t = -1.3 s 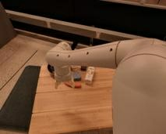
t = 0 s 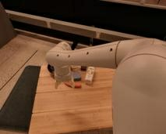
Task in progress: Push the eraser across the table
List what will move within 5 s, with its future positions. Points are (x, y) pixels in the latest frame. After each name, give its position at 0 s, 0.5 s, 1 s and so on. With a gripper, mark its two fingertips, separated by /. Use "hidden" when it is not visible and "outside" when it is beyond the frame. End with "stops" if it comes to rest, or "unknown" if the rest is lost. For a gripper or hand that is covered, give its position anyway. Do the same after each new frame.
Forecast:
robot's right gripper: (58, 89)/(74, 87) (58, 89)/(74, 87) (57, 84)/(73, 81) (58, 71)/(72, 65) (60, 71)/(74, 66) (86, 69)/(100, 66) (89, 67)/(103, 64) (100, 64)/(103, 63) (94, 59)/(95, 59) (90, 59)/(91, 59) (89, 60)/(90, 59)

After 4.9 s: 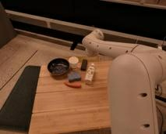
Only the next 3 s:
white paper cup: (74, 63) (74, 63) (74, 63) (74, 63) (73, 63) (73, 62) (74, 59)
robot's right gripper: (90, 59)/(91, 59) (82, 61)/(82, 60) (82, 63)/(83, 63) (84, 67)/(84, 66) (83, 69)/(83, 69) (84, 68)/(85, 67) (80, 53)/(81, 53)

